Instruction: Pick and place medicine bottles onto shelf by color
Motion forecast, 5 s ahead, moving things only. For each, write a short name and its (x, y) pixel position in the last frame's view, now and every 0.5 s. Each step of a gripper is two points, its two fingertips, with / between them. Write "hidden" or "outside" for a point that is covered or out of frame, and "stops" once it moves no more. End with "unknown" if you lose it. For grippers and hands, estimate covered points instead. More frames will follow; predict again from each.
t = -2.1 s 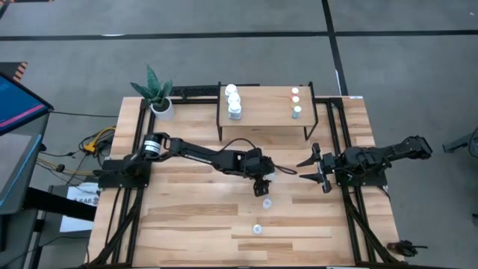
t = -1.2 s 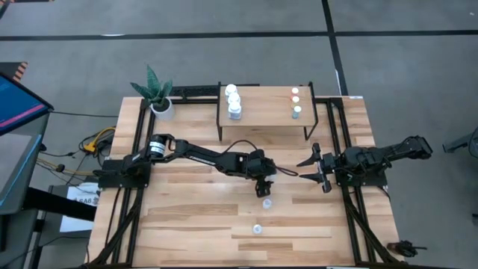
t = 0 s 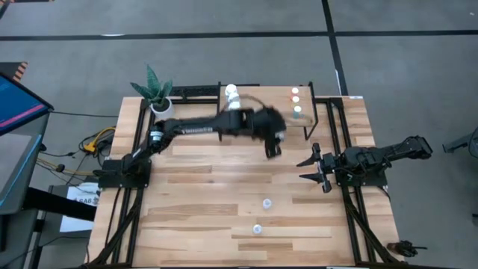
small white medicine bottle: (279, 135) (264, 87) (264, 89) (265, 93) (266, 95) (267, 102) (267, 106) (267, 106) hidden (267, 107) (267, 107)
robot's left gripper: (280, 133)/(282, 138) (267, 87)/(270, 91) (268, 88)/(271, 92) (267, 90)/(269, 94) (268, 94)/(271, 99) (268, 99)/(271, 103) (268, 101)/(270, 106) (267, 97)/(272, 105) (277, 106)/(281, 115) (272, 165)/(274, 178) (267, 188)/(269, 201)

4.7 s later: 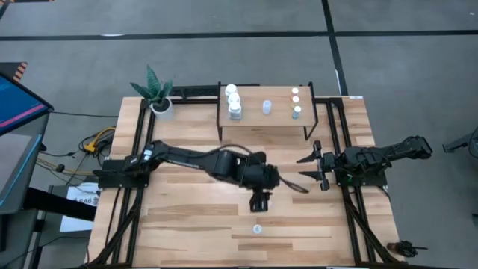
robot's left gripper: (271, 177)/(272, 190) (266, 193)/(268, 206) (263, 196)/(265, 208) (267, 196)/(269, 208) (268, 197)/(269, 208) (273, 198)/(274, 210) (271, 198)/(272, 209) (270, 193)/(270, 198) (270, 135)/(271, 141) (272, 120)/(274, 125) (268, 107)/(270, 111)
robot's right gripper: (298, 174)/(297, 163) (297, 166)/(296, 157) stops

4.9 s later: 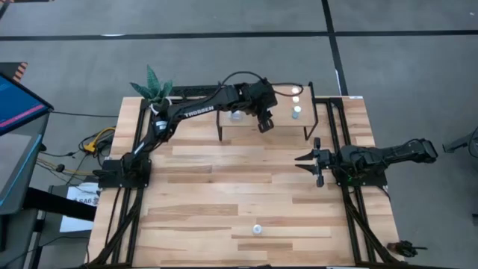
robot's left gripper: (269, 109)/(270, 114) (269, 101)/(271, 105) (269, 101)/(272, 107) (274, 95)/(279, 103) (283, 120)/(286, 129) (267, 179)/(268, 188) (262, 206)/(262, 219) (246, 212)/(247, 226) (241, 223)/(243, 236) (251, 222)/(252, 234) (258, 224)/(259, 236)

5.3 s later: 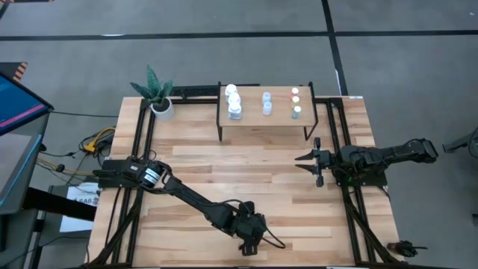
robot's left gripper: (259, 223)/(260, 236) (261, 224)/(262, 233) (276, 194)/(277, 201) (275, 133)/(278, 138) (271, 122)/(274, 127) (268, 115)/(272, 120) (267, 109)/(270, 114) (266, 108)/(270, 113) (266, 105)/(271, 112) (269, 100)/(274, 107) (250, 107)/(254, 116)

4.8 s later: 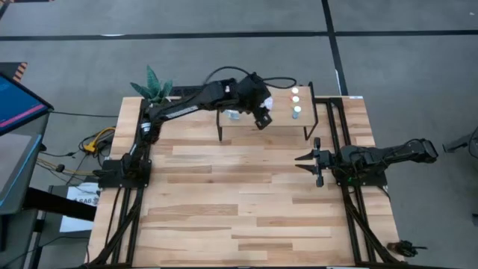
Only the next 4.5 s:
robot's left gripper: (264, 101)/(269, 109) (223, 117)/(224, 127) (206, 139)/(206, 149) (201, 156)/(202, 165) (200, 139)/(204, 148) (192, 165)/(189, 175) (187, 168)/(184, 178) stops

